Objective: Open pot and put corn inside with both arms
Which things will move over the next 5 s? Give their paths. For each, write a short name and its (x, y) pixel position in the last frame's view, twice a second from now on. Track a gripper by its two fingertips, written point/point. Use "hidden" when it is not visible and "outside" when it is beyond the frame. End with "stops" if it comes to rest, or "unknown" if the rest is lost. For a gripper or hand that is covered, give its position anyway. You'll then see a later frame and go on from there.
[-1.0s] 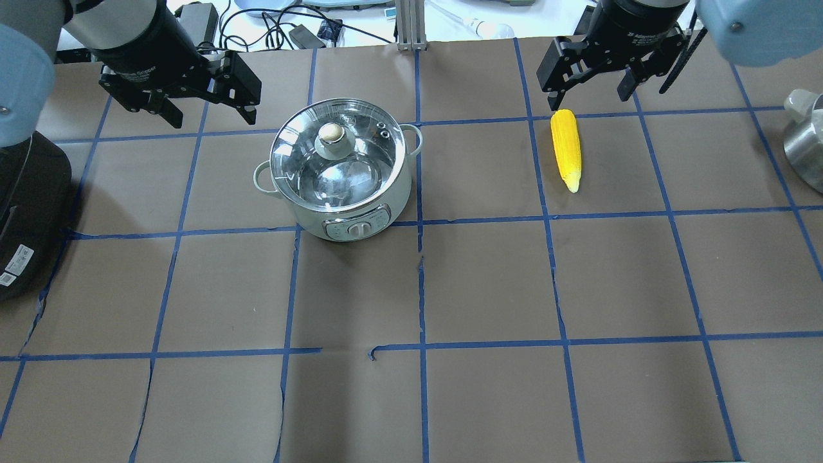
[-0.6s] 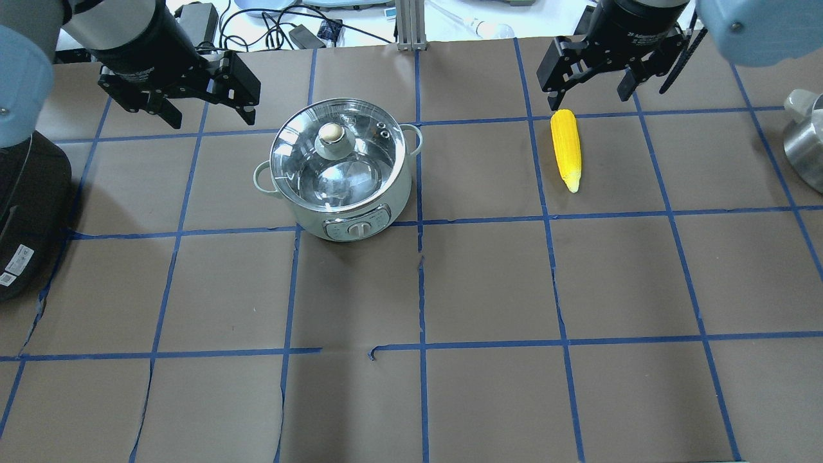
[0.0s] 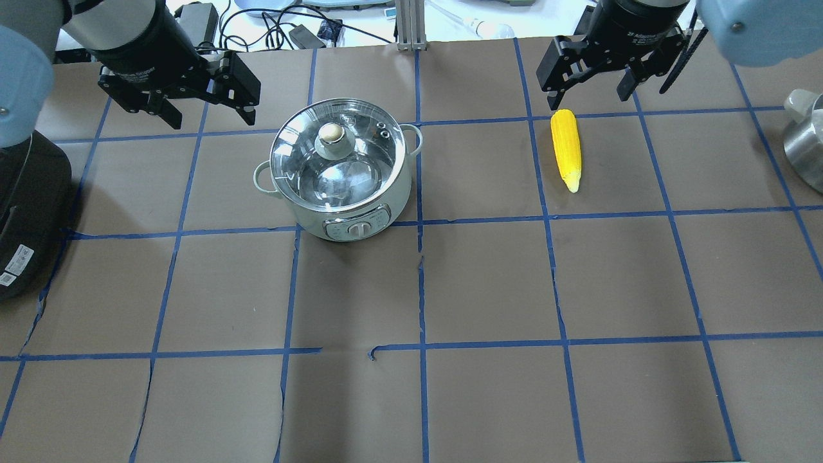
robot's left gripper: (184, 124)/(251, 119) (184, 124)/(251, 119) (185, 124)/(252, 119) (190, 123)/(257, 118) (192, 134)/(258, 128) (196, 128)/(260, 118) (248, 107)/(305, 98) (286, 111)/(339, 106) (296, 130)/(346, 126) (308, 133)/(352, 128) (317, 133)/(344, 130)
robot's right gripper: (553, 104)/(617, 96) (552, 102)/(616, 94) (552, 97)/(617, 89) (552, 97)/(616, 89) (553, 98)/(617, 90) (553, 100)/(618, 92) (555, 105)/(619, 97) (566, 109)/(625, 105) (548, 122)/(596, 119) (541, 135)/(583, 133) (547, 140)/(586, 137)

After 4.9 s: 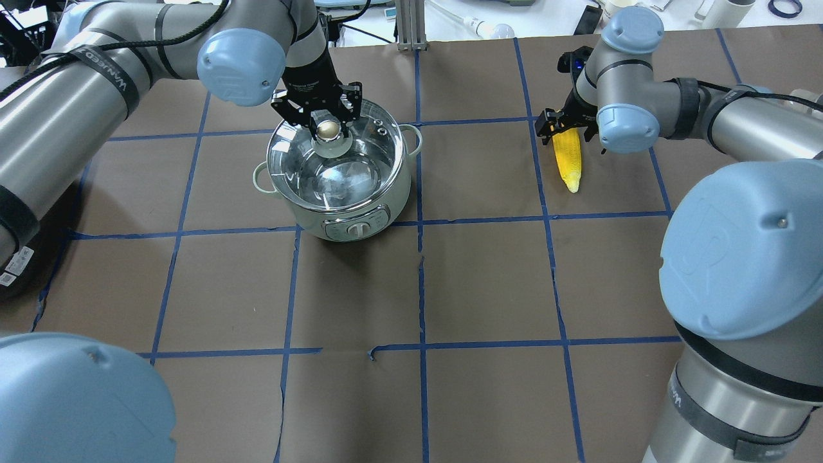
glass pot lid: (334, 153) (310, 131) (211, 145) (155, 165) (168, 194) (180, 220) stops
yellow corn cob: (566, 149) (563, 150) (526, 125) (474, 115) (401, 130) (334, 145) (338, 157) (347, 167) stops
robot's left gripper: (317, 136)/(345, 133) (288, 104)/(316, 102) (170, 106)/(197, 107) (131, 166)/(156, 165) (156, 204)/(179, 201) (160, 207)/(186, 204) (136, 192)/(181, 187) (91, 165)/(143, 159) (54, 146)/(118, 136) (133, 128)/(203, 120) (167, 127)/(238, 124)
robot's right gripper: (547, 139)/(586, 136) (555, 140)/(578, 138) (540, 118)/(556, 118) (451, 79)/(469, 79) (364, 102)/(383, 102) (332, 124)/(350, 125) (330, 135)/(354, 136) (317, 125)/(367, 128) (366, 102)/(420, 104) (515, 63)/(581, 58) (571, 74)/(646, 63)

